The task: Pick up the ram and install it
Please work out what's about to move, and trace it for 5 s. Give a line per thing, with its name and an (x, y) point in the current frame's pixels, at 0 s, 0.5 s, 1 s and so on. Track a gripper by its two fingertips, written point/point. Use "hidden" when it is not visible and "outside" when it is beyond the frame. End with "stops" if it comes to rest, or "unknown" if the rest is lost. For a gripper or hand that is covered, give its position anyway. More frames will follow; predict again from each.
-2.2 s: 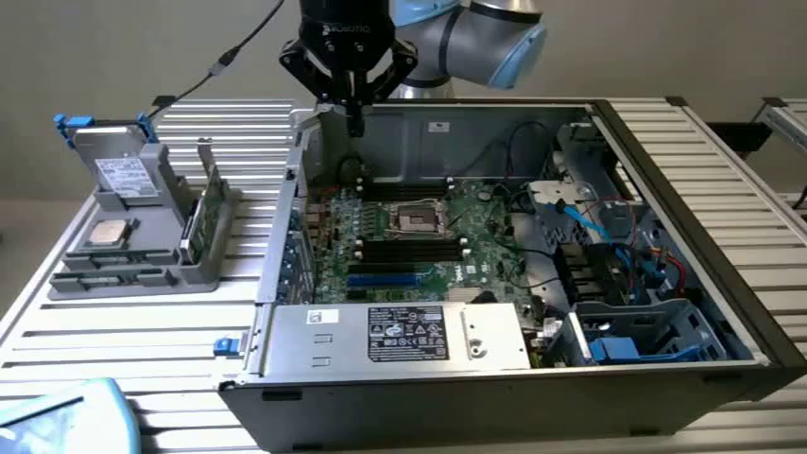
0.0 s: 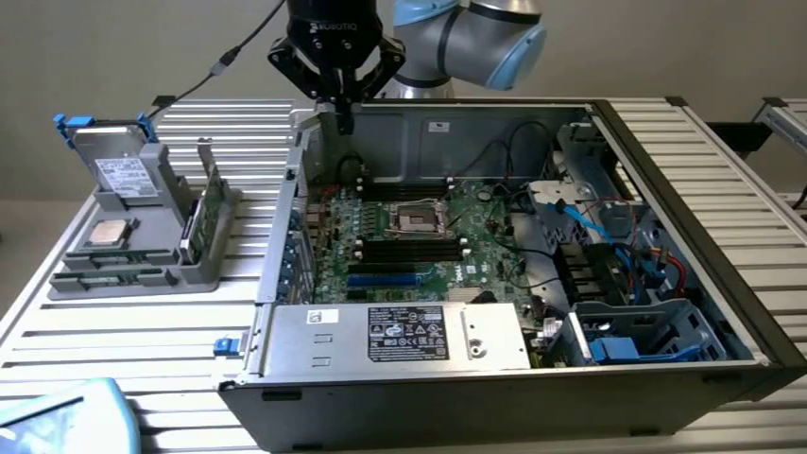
gripper: (346, 127)/(346, 127) (336, 126)/(335, 126) (322, 125)/(322, 125) (304, 124)/(304, 124) (283, 123)/(283, 123) (262, 122)/(262, 122) (242, 122)/(242, 122) (221, 122)/(221, 122) (200, 123)/(200, 123) (179, 123)/(179, 123) (158, 124)/(157, 124)

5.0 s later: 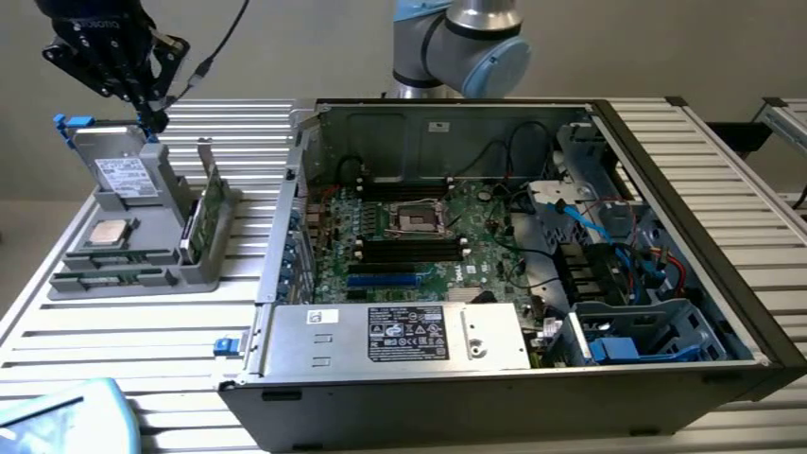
gripper: (158, 124)/(157, 124) (137, 125)/(137, 125) (116, 127)/(116, 127) (95, 129)/(95, 129) (73, 133)/(73, 133) (60, 142)/(60, 142) (55, 146)/(54, 146) stops

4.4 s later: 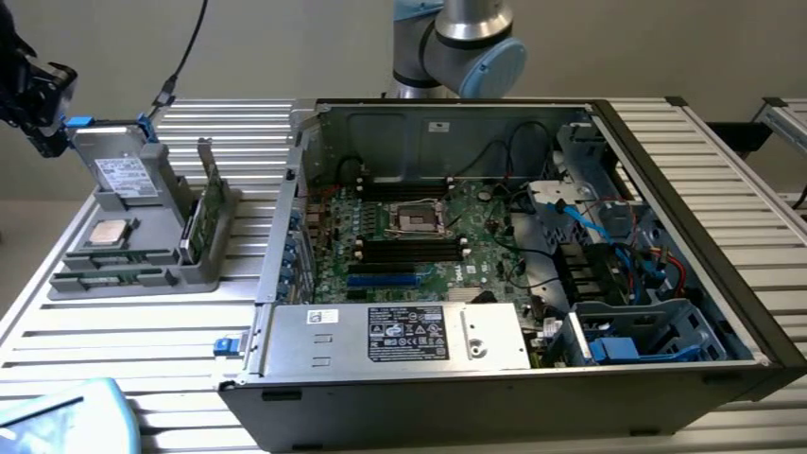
gripper: (55, 147)/(55, 147) (57, 150)/(57, 150) (58, 154)/(58, 154) (60, 158)/(59, 158) (61, 162)/(60, 162) (62, 166)/(62, 166) (63, 169)/(63, 169) (64, 173)/(64, 173) (65, 177)/(65, 177) (67, 182)/(67, 182) (69, 186)/(69, 186)

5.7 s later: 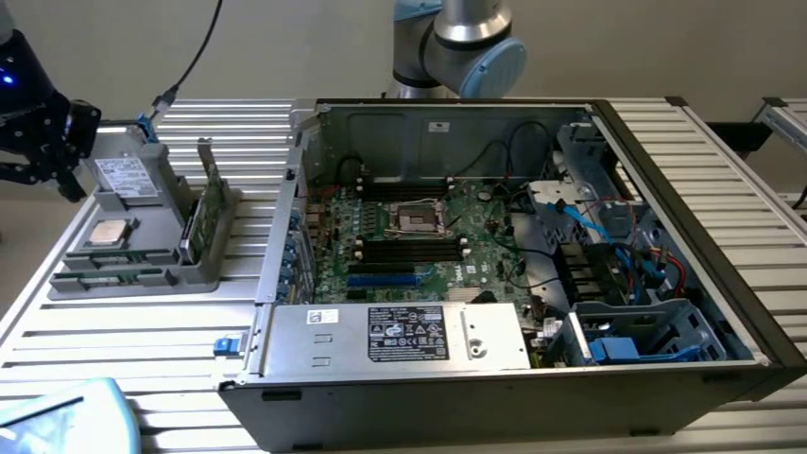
gripper: (72, 192)/(72, 193) (75, 197)/(74, 197) (74, 198)/(74, 198) (74, 198)/(74, 198) (74, 200)/(74, 200) (74, 203)/(74, 203) (75, 205)/(75, 205) (76, 207)/(75, 208) (76, 209)/(76, 209) (79, 206)/(74, 212) (85, 204)/(70, 220)

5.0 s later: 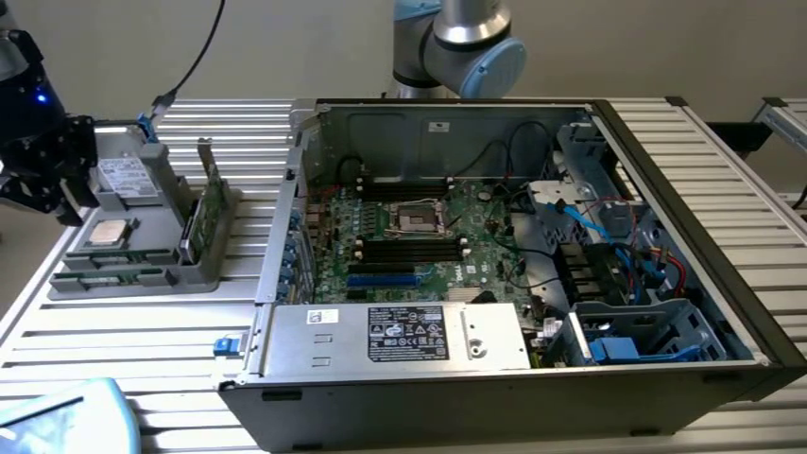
gripper: (85, 204)/(70, 220) (89, 209)/(75, 225) (91, 215)/(78, 231) (93, 220)/(81, 236) (95, 226)/(85, 242) (97, 231)/(89, 248) (99, 238)/(92, 255) (102, 245)/(95, 262) (105, 250)/(98, 267) (109, 255)/(102, 271) (113, 259)/(107, 276)

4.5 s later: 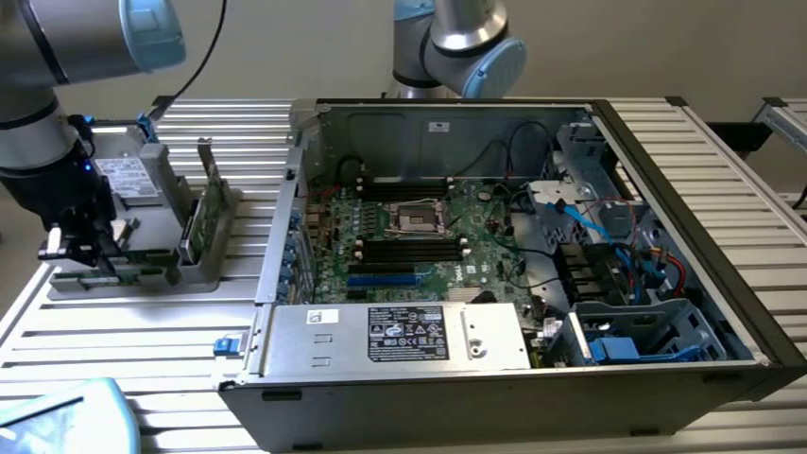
gripper: (109, 255)/(102, 271) (113, 259)/(107, 276) (118, 264)/(112, 280) (120, 266)/(114, 283) (121, 268)/(115, 284) (122, 268)/(117, 284) (122, 268)/(116, 284) (121, 273)/(118, 280) stops

